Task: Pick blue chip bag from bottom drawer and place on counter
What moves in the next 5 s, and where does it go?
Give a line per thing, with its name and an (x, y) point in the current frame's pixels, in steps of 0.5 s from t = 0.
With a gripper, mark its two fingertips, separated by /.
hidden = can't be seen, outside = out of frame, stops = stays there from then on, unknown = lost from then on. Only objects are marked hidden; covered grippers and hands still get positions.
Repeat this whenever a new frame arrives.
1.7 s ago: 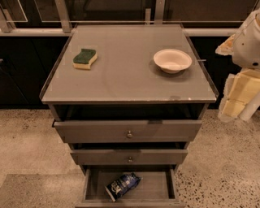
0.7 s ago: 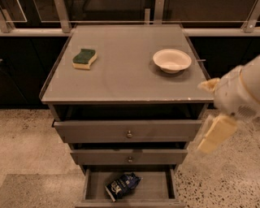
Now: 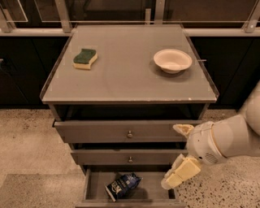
white gripper with yellow fingers: (164, 186)/(173, 127) (163, 191)/(175, 134) (154, 197)/(171, 149) (148, 200)/(166, 158) (146, 193)/(168, 159) (145, 186)/(171, 158) (143, 184)/(170, 160) (143, 185)/(171, 163) (137, 193)/(166, 174) (131, 200)/(159, 183) (131, 199)/(159, 182)

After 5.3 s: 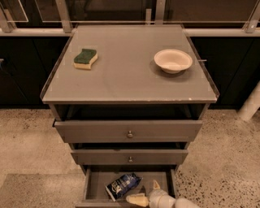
blue chip bag: (123, 186) (123, 186) (123, 186) (123, 186) (123, 186) (122, 186) (119, 186) (118, 185) stops
white gripper with yellow fingers: (127, 199)/(154, 181) (121, 196)/(147, 177) (117, 196)/(142, 176) (119, 193)/(143, 174) (120, 190)/(144, 172) (116, 189)/(140, 172) (113, 190)/(136, 175) (113, 188)/(133, 176) (114, 187)/(130, 177) (115, 186)/(127, 178) (115, 186)/(127, 178)

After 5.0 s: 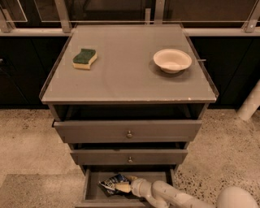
blue chip bag: (117, 184) (129, 184) (139, 183) (149, 182) (159, 182) (166, 172) (184, 154) (196, 140) (203, 132) (209, 119) (201, 96)
white gripper with yellow fingers: (115, 186)/(127, 178) (128, 186)/(140, 177) (139, 185)/(151, 176) (148, 185)/(161, 174) (158, 184)/(171, 173) (167, 176)/(181, 163) (186, 160)/(201, 144) (199, 146)/(215, 128) (206, 138)/(222, 119) (212, 126)/(229, 104) (206, 102)/(219, 78)

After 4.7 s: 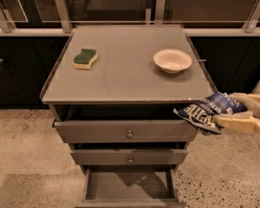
blue chip bag: (211, 113) (197, 88) (183, 75) (170, 68) (158, 61) (143, 56) (131, 52) (123, 53) (121, 60) (122, 59) (123, 58)
white gripper with yellow fingers: (214, 119)/(230, 96) (201, 94)/(213, 70) (189, 80)/(198, 56) (176, 72)/(184, 50) (164, 64)/(170, 43) (150, 59)/(154, 38) (138, 56)/(142, 33) (130, 56)/(133, 33) (127, 63)/(128, 41) (126, 61)/(129, 40) (126, 60)/(129, 38)

